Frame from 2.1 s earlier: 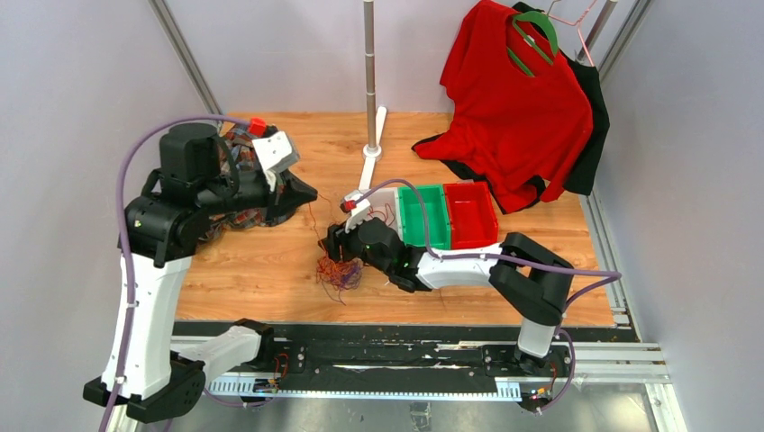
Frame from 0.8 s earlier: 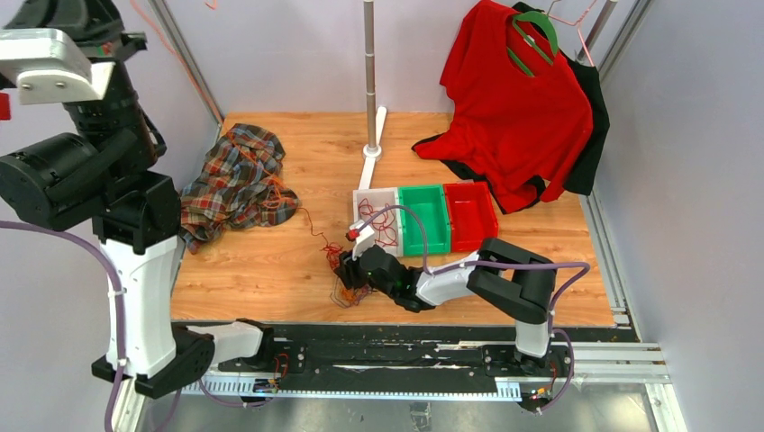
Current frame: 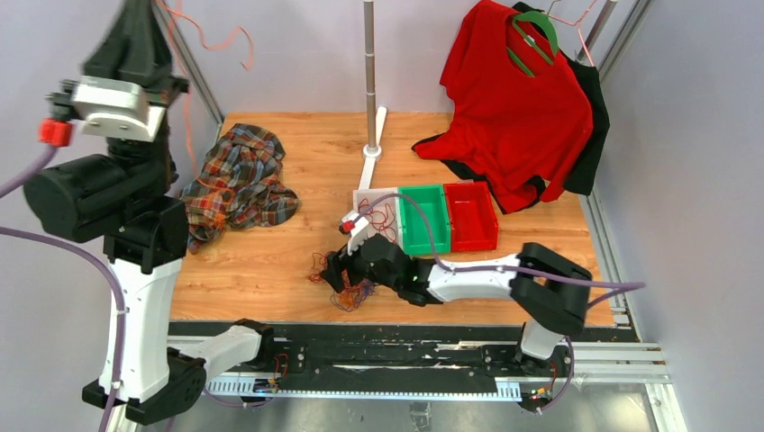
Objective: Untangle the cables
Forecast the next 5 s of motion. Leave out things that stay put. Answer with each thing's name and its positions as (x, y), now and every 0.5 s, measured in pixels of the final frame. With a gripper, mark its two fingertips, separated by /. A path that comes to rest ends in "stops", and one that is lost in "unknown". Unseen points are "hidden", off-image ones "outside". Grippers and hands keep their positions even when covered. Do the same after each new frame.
orange cable: (203, 84) (303, 131) (374, 170) (400, 193) (411, 198) (420, 210) (424, 227) (422, 232) stops
robot's left gripper: outside (271, 71)/(271, 71) (362, 125)/(362, 125) (399, 137)/(399, 137) (416, 142)/(416, 142) (429, 166)/(429, 166) (430, 199)/(430, 199) (421, 193)/(424, 209) (346, 177)/(361, 208) (308, 231)/(314, 261) (321, 240)/(321, 265)
robot's right gripper: (320, 273)/(340, 256) (351, 238)/(371, 222) (416, 199)/(439, 196) (448, 204)/(471, 206) (458, 203)/(479, 207) (466, 205)/(486, 211) (472, 208)/(491, 215) (469, 204)/(488, 211) (458, 206)/(479, 212) (432, 220)/(452, 219) (434, 216)/(450, 214)

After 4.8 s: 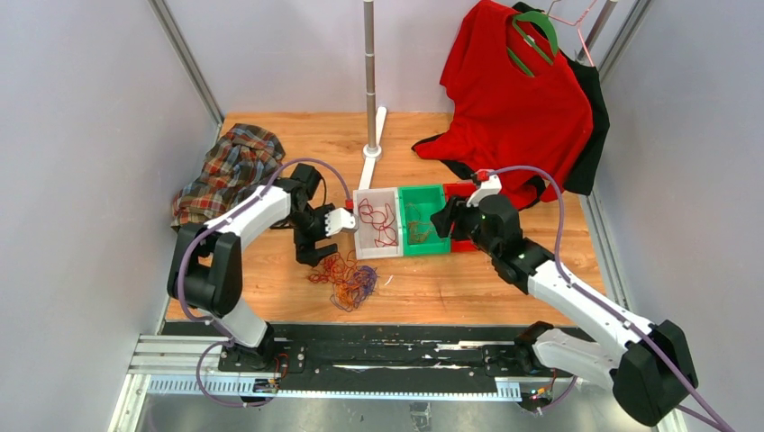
long red cable: (331, 270) (333, 266) (336, 263) (338, 258) (337, 242) (337, 227) (336, 210) (333, 203) (331, 213) (332, 224) (333, 224)
robot's left gripper: (315, 238)/(316, 265) (318, 257)/(318, 266) (318, 243)/(318, 243) (327, 225)/(327, 225) (336, 210)/(336, 210) (328, 175)/(328, 175) (305, 133)/(305, 133) (287, 103)/(287, 103) (302, 132)/(302, 132) (308, 152)/(308, 152) (312, 154)/(312, 154)
robot's right gripper: (432, 216)/(449, 215) (439, 216)/(454, 213) (432, 216)/(448, 213) (375, 237)/(394, 221) (330, 240)/(346, 221) (322, 249)/(334, 237) (346, 255)/(346, 255) (345, 256)/(358, 246) (327, 229)/(340, 214) (346, 216)/(358, 202) (333, 221)/(344, 207)

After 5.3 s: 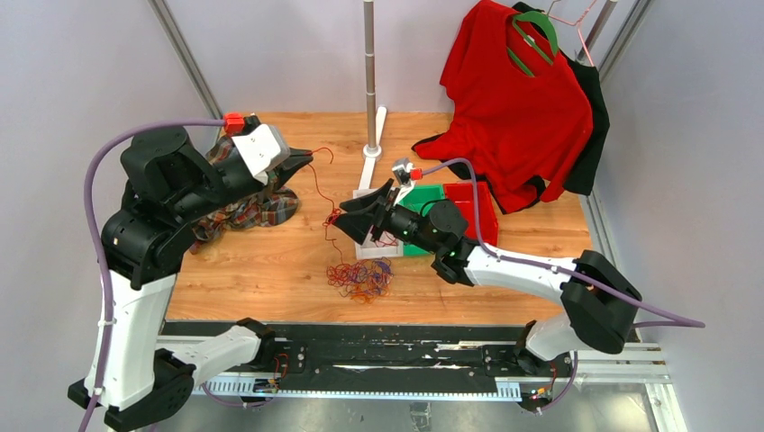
long red cable: (333, 224) (331, 227) (325, 239) (323, 241) (323, 240) (335, 252) (343, 249) (342, 248) (342, 237) (342, 228) (328, 198)
robot's left gripper: (314, 155)/(314, 155) (316, 157)/(316, 157) (295, 180)/(295, 180) (290, 181)/(290, 181) (291, 181)/(291, 181) (290, 177)/(295, 183) (312, 223)/(329, 246) (345, 233)/(346, 235) (340, 228)/(340, 228) (332, 220)/(332, 220) (319, 186)/(319, 186)
robot's right gripper: (330, 217)/(338, 205) (326, 200)/(326, 199) (375, 179)/(375, 179) (334, 229)/(346, 215) (307, 229)/(316, 219) (310, 225)/(310, 225) (334, 203)/(334, 202) (333, 212)/(333, 211) (354, 224)/(363, 208) (334, 251)/(343, 230) (323, 256)/(331, 243)

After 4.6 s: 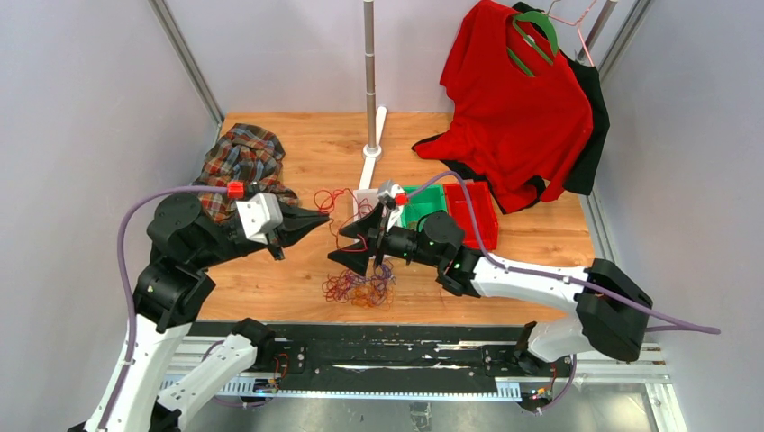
long red cable: (343, 227) (325, 193) (283, 135) (221, 95) (175, 84) (178, 84) (209, 91) (168, 79) (183, 80) (272, 97) (347, 95)
tangle of purple, orange and red cables: (362, 284) (359, 284) (356, 277) (355, 282) (354, 288) (354, 292) stops
robot's left gripper: (331, 215)/(331, 215) (314, 179)/(314, 179) (267, 104)/(267, 104) (186, 20)/(186, 20) outside outside outside outside outside (265, 30)/(265, 30) (362, 47)/(362, 47)
robot's right gripper: (329, 253)/(338, 232) (322, 259)/(330, 247) (334, 278)/(344, 266) (341, 279)/(342, 278) (348, 285)/(350, 284) (334, 272)/(351, 251) (299, 253)/(310, 237) (328, 281)/(334, 273) (324, 285)/(341, 268) (336, 234)/(353, 219) (370, 202)/(389, 195)

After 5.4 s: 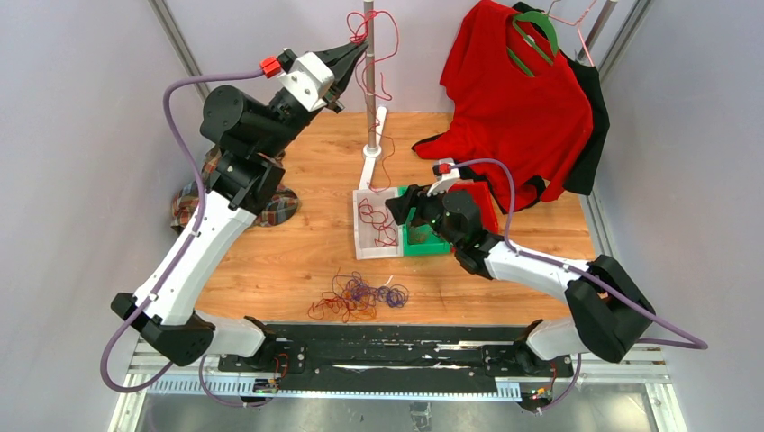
long red cable: (375, 79) (388, 98) (372, 75) (360, 76) (367, 84) (364, 74) (378, 105) (377, 172) (381, 200) (381, 208) (381, 215)
robot's left gripper: (367, 41)/(367, 41) (378, 63)/(378, 63) (353, 18)/(353, 18) (366, 51)/(366, 51) (358, 37)/(358, 37) (348, 19)/(348, 19) (371, 65)/(371, 65) (371, 149)/(371, 149) (380, 182)/(380, 182) (380, 201)/(380, 201) (380, 208)/(380, 208)
robot's right gripper: (387, 200)/(407, 196) (394, 207)/(412, 203) (395, 209)/(410, 206) (395, 210)/(411, 207) (397, 211)/(412, 208) (397, 211)/(412, 208) (399, 217)/(414, 214) (408, 214)/(423, 212) (416, 209)/(432, 208) stops

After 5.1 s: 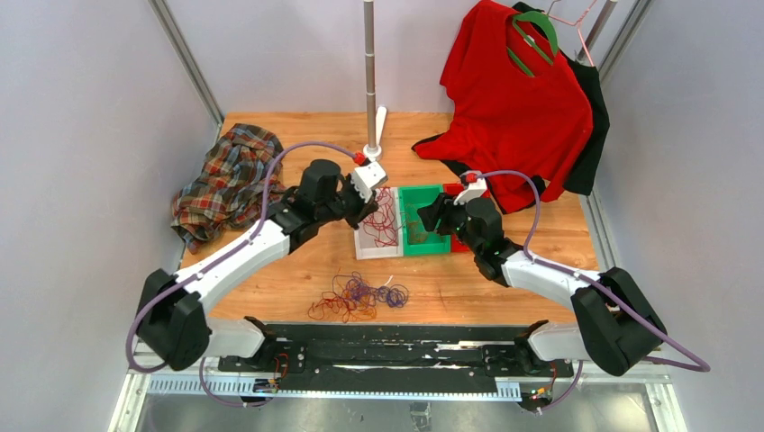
orange cable: (419, 233) (419, 233) (419, 233) (419, 233) (419, 233) (419, 233) (419, 233) (419, 233) hidden (414, 234) (404, 234)
long red cable: (381, 216) (381, 222) (381, 224) (381, 225) (381, 227) (381, 227) (381, 224) (379, 221) (377, 221) (376, 220) (365, 219)
robot's left gripper: (378, 207)/(378, 207) (368, 205)/(368, 205) (363, 203)/(368, 212) (360, 193)/(374, 213) (385, 210)/(390, 224) (370, 216)/(373, 224) (367, 175)/(383, 205) (334, 215)/(350, 244) (333, 237)/(343, 265) (339, 261)/(343, 288) (352, 266)/(354, 286)
robot's right gripper: (420, 209)/(435, 208) (420, 209)/(435, 208) (420, 209)/(435, 208) (420, 206)/(434, 205) (426, 210)/(432, 210) (430, 209)/(433, 209) (435, 204)/(447, 204) (428, 217)/(440, 217) (406, 226)/(425, 226) (436, 233)/(458, 232) (418, 240)/(439, 240)

